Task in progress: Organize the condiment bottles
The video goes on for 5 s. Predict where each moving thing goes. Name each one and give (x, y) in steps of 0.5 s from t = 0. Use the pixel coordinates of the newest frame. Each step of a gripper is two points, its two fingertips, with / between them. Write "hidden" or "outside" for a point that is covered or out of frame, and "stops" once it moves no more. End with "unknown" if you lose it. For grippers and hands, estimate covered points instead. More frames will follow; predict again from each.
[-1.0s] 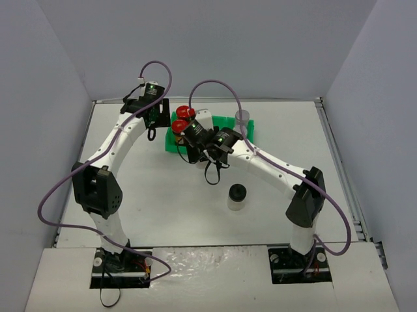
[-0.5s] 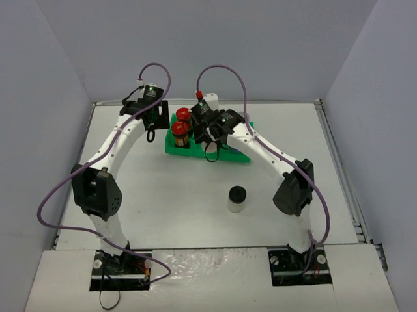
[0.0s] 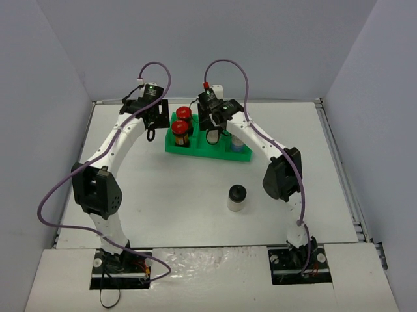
robot's right gripper: (205, 127)/(218, 126) (203, 132)/(215, 131) (203, 126)/(215, 125) (204, 126)/(216, 125) (205, 126)/(217, 124) (201, 130)/(218, 128) (203, 125)/(223, 122) (216, 179)/(236, 174) (221, 185)/(243, 182) (226, 192)/(247, 190) (226, 197)/(246, 195)

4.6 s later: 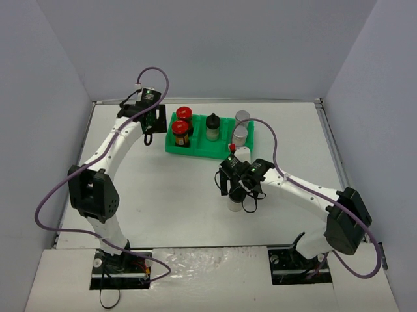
black-capped white bottle: (237, 198) (237, 198) (237, 198) (237, 198) hidden hidden (210, 135) (211, 137) stops
robot's right gripper: (226, 192)/(247, 190) (226, 197)/(246, 195) (228, 200)/(247, 198) (231, 199)/(244, 198) (210, 167)/(223, 165) (205, 148)/(217, 146) (203, 137)/(215, 135) (202, 137)/(213, 135) (206, 140)/(218, 139) stops

